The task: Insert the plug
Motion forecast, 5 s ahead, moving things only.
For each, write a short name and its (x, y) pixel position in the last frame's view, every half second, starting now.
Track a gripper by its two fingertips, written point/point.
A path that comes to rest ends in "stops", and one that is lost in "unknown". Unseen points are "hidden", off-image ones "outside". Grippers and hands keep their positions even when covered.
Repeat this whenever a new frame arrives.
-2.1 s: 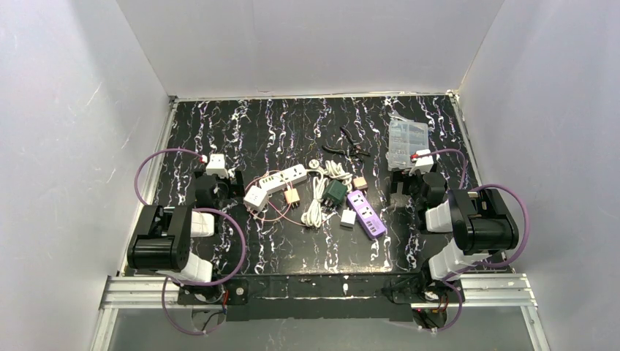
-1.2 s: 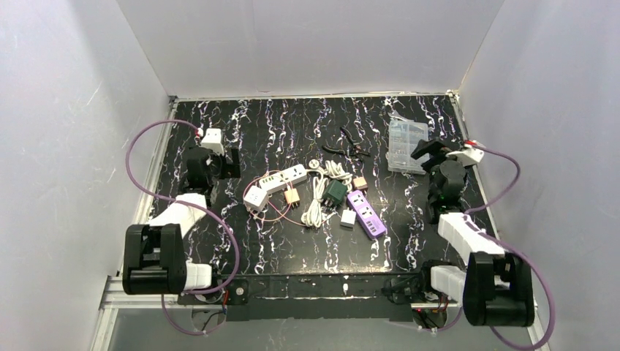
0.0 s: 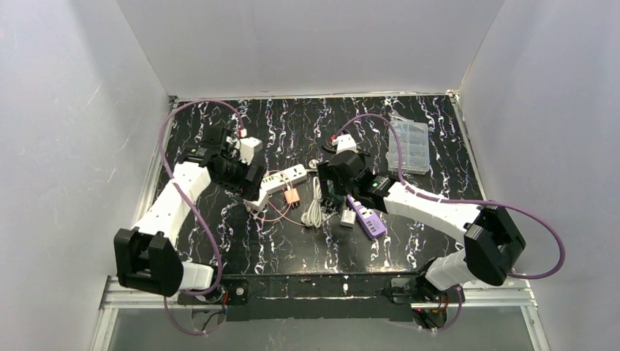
white cube plug adapter: (256, 199) (256, 199) (256, 199) (258, 195) (269, 177) (274, 164) (276, 165) stops
left gripper: (251, 200)/(262, 177) (256, 203)/(271, 183) (257, 205)/(272, 188) (255, 203)/(269, 186) (259, 196)/(270, 170) (264, 187)/(271, 158) (265, 188)/(272, 159) (267, 188)/(273, 159) stops

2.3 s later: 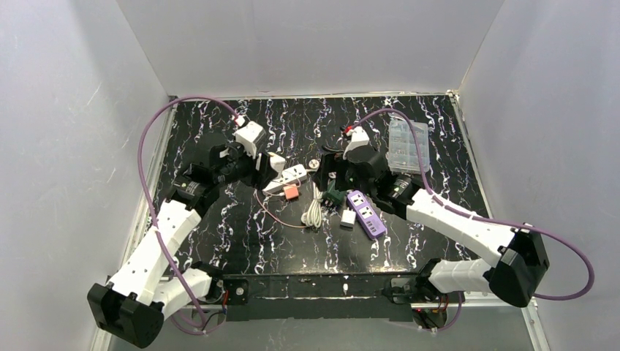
left gripper: (263, 187)/(271, 158) (265, 188)/(272, 159) (266, 188)/(273, 159) (268, 188)/(274, 160) (269, 189)/(274, 160) (270, 189)/(275, 161) (272, 190)/(276, 161) (273, 190)/(277, 162) stops

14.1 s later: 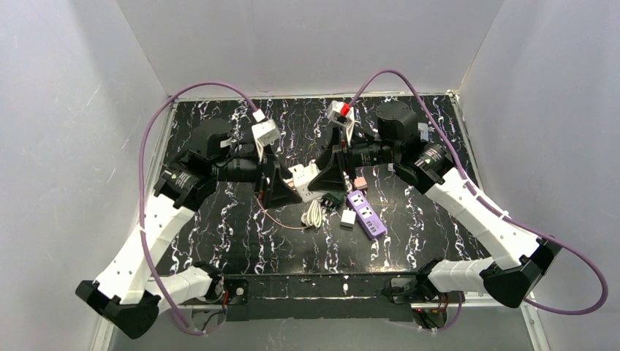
white cube plug adapter: (304, 181) (305, 173) (306, 164) (308, 156) (309, 148) (308, 145) (312, 147) (318, 150) (332, 154) (337, 156) (338, 157)
left gripper: (301, 200)/(293, 174) (301, 190)/(293, 167) (302, 180)/(294, 160) (302, 170)/(295, 154) (302, 161)/(296, 147) (302, 157)/(296, 144) (300, 159)/(293, 146) (299, 161)/(288, 147) (273, 180)/(285, 162) (266, 188)/(279, 172) (250, 190)/(263, 174)
right gripper: (309, 188)/(319, 162) (309, 180)/(320, 156) (309, 172)/(321, 150) (310, 164)/(321, 145) (310, 156)/(322, 139) (311, 150)/(323, 135) (313, 149)/(326, 137) (316, 150)/(331, 140) (328, 153)/(344, 142) (332, 155)/(347, 144) (333, 155)/(349, 145)

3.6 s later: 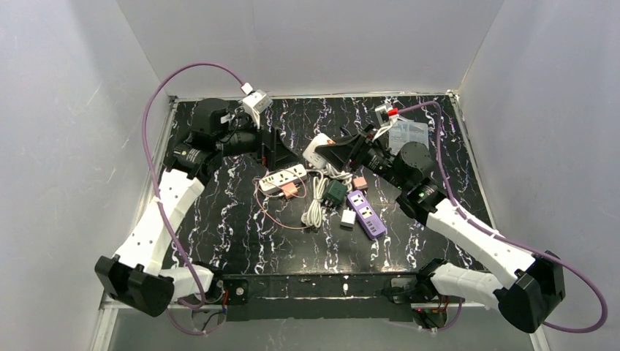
white cube plug adapter: (319, 150) (335, 154) (337, 156) (338, 157) (340, 157) (342, 154) (345, 152) (346, 154) (343, 156) (337, 157) (331, 155)
pink charger with cable: (289, 190) (289, 190) (289, 190) (289, 190) (289, 190) hidden (280, 197) (231, 237) (245, 235) (253, 231) (252, 229)
left gripper: (298, 161)/(288, 147) (269, 184)/(285, 164) (266, 189)/(278, 173) (250, 194)/(263, 179) (257, 211)/(271, 194) (275, 203)/(285, 183) (265, 199)/(273, 184) (234, 228)/(240, 210) (253, 217)/(261, 198) (260, 213)/(275, 196) (276, 179)/(292, 160)
right gripper: (316, 150)/(332, 141) (330, 153)/(346, 142) (332, 155)/(348, 144) (334, 155)/(349, 145) (335, 155)/(350, 145) (336, 152)/(353, 142) (339, 151)/(357, 142) (341, 153)/(358, 143) (338, 156)/(353, 144) (332, 158)/(345, 144) (327, 157)/(339, 140)

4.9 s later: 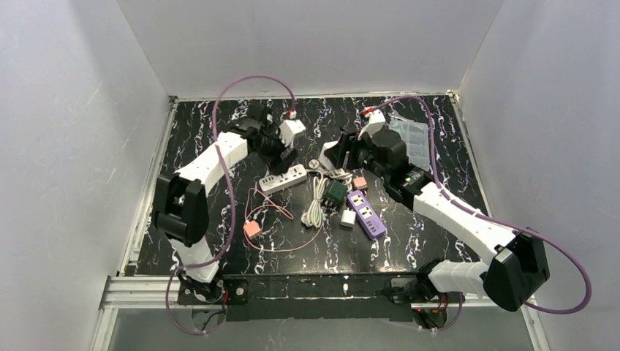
white cube plug adapter: (331, 155) (324, 153) (308, 153) (302, 152) hidden hidden hidden hidden hidden hidden hidden
left gripper: (280, 174)/(295, 155) (264, 195)/(279, 176) (259, 198)/(270, 178) (259, 196)/(267, 176) (258, 194)/(265, 175) (257, 194)/(265, 175) (258, 194)/(265, 174) (258, 193)/(265, 174) (258, 193)/(265, 174) (257, 192)/(265, 173) (253, 189)/(265, 170)
right gripper: (327, 157)/(340, 141) (320, 156)/(331, 139) (302, 160)/(306, 140) (296, 156)/(300, 136) (293, 168)/(292, 146) (293, 175)/(289, 154) (293, 178)/(288, 156) (292, 179)/(287, 158) (292, 179)/(287, 159) stops

